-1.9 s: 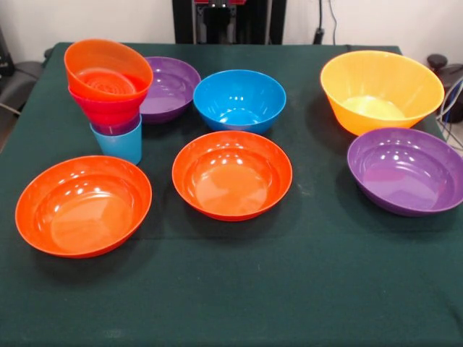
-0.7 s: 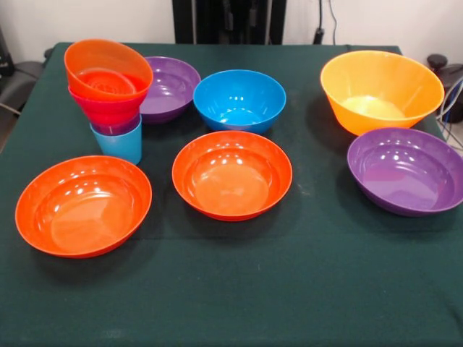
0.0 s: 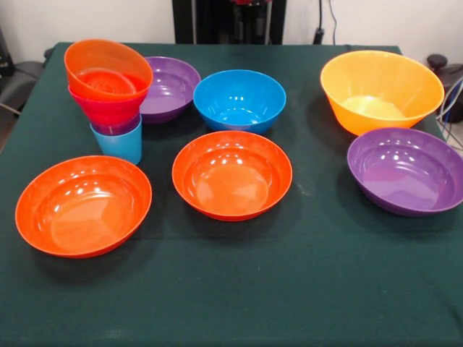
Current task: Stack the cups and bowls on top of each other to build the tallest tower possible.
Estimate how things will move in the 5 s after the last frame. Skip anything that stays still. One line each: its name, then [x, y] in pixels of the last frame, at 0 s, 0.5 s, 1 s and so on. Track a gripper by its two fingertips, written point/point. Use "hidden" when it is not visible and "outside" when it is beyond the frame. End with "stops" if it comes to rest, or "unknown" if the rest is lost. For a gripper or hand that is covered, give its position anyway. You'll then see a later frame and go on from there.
gripper: [260, 35]/[245, 38] [263, 41]/[248, 43] [260, 44]/[246, 46] [252, 47]/[238, 48] [253, 56]/[239, 58] [265, 74]/[250, 76] [270, 82]/[256, 84] [270, 83]/[255, 85] [272, 88]/[258, 90] [267, 92]/[265, 93] [267, 93]/[267, 93]

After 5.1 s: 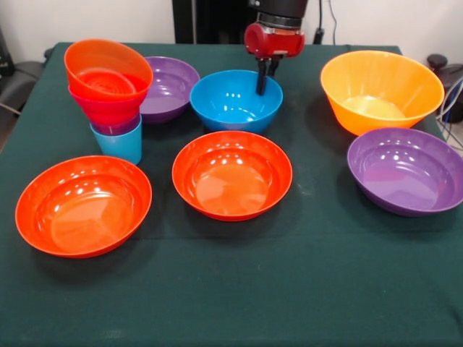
blue bowl: [236, 102] [234, 98] [258, 74] [270, 38] [263, 9] [255, 1] [245, 0] [233, 1] [221, 4] [218, 6] [216, 13]
gripper: [266, 93]/[266, 93] [274, 89]/[274, 89] [297, 65]/[297, 65] [314, 36]/[314, 36] outside outside outside outside outside outside [270, 4]/[270, 4]

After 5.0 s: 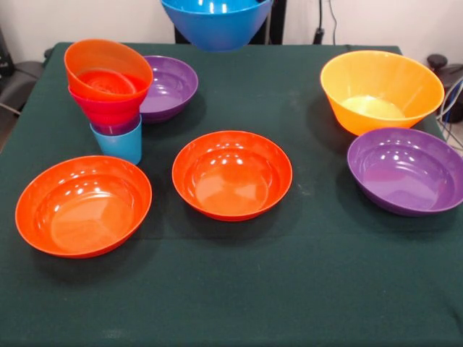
blue bowl: [216, 13] [204, 14] [183, 14] [187, 14] [199, 17] [203, 20] [200, 24] [186, 26] [165, 27] [153, 27] [149, 26]
gripper: [271, 3]/[271, 3] [261, 4]/[261, 4] [245, 3]/[245, 3] outside [262, 0]/[262, 0] [267, 3]/[267, 3] [263, 7]/[263, 7] [250, 10]/[250, 10] [233, 12]/[233, 12] [216, 12]/[216, 12] [217, 11]/[217, 11]

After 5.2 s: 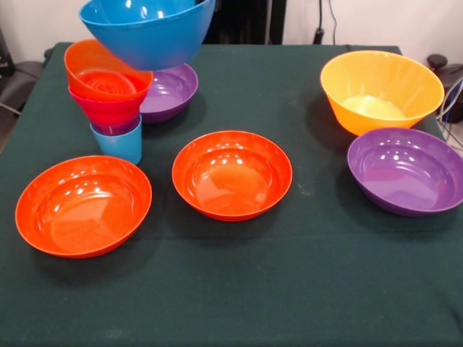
blue bowl: [148, 25] [118, 18] [96, 15] [93, 16] [94, 17] [92, 20] [95, 24] [102, 26] [102, 26] [104, 27] [111, 33]
gripper: [211, 9]/[211, 9] [181, 5]/[181, 5] [156, 4]/[156, 4] [158, 6]/[158, 6] [156, 6]/[156, 6] [148, 9]/[148, 9] [160, 14]/[160, 14] [161, 14]/[161, 14] [159, 13]/[159, 13] [163, 14]/[163, 14] [168, 19]/[168, 19]

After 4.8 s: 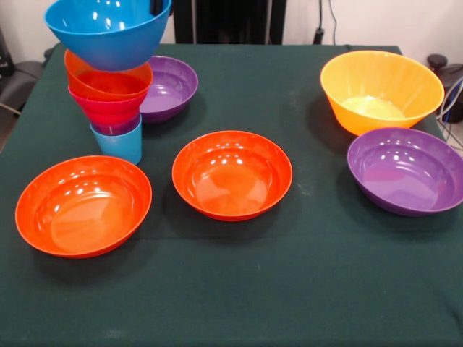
blue bowl: [108, 29] [114, 36] [109, 37] [104, 36] [105, 37] [109, 38] [113, 38] [115, 39] [119, 40] [126, 44] [129, 46]
gripper: [166, 15]/[166, 15] [169, 21]/[169, 21] [163, 22]/[163, 22] [157, 21]/[157, 21] [160, 21]/[160, 21] [166, 23]/[166, 23] [169, 23]/[169, 23] [172, 23]/[172, 23] [172, 24]/[172, 24] [180, 29]/[180, 29] [183, 31]/[183, 31]

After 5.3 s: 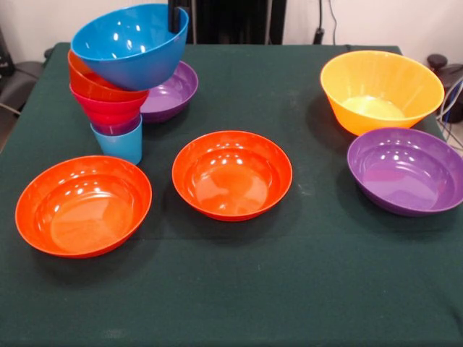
blue bowl: [130, 47] [132, 47] [133, 46] [134, 45] [131, 42] [125, 40] [119, 39] [104, 38] [98, 38] [90, 39] [85, 39]
gripper: [183, 31]/[183, 31] [186, 31]/[186, 31] [186, 30]/[186, 30] [190, 29]/[190, 29] [186, 25]/[186, 25] [181, 22]/[181, 22] [173, 24]/[173, 24] [162, 24]/[162, 24] [154, 24]/[154, 24] [145, 26]/[145, 26] [140, 27]/[140, 27]

